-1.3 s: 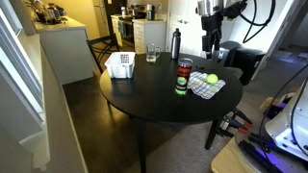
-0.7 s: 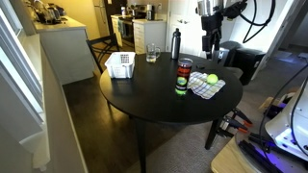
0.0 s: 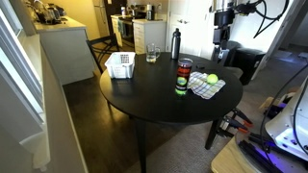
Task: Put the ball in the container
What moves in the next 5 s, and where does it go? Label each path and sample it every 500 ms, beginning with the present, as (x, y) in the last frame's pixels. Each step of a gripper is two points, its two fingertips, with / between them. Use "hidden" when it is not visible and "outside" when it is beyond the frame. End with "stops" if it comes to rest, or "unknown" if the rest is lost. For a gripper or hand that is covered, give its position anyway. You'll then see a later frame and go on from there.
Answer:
gripper: (224, 50)/(218, 54) (226, 54)/(221, 53) (225, 62)/(220, 61) (226, 65)/(220, 64) (226, 65)/(220, 64) (229, 74)/(222, 73) (224, 75)/(217, 75) (222, 78)/(214, 78) (219, 77)/(213, 77) (216, 76)/(211, 76) (216, 78)/(211, 78)

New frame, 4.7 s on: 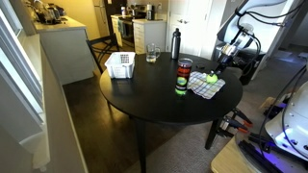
yellow-green tennis ball: (212, 78) (212, 78) (209, 71) (201, 63) (192, 58) (187, 53) (186, 51) (186, 53) (186, 56) (184, 70) (183, 77)
gripper: (216, 77)/(211, 76) (215, 78)/(212, 78) (213, 72)/(210, 72) (203, 63)/(201, 63) (192, 57)/(191, 57) (188, 55)/(187, 55) (188, 51)/(188, 52) (186, 51)/(186, 53) (187, 56)/(188, 58) stops

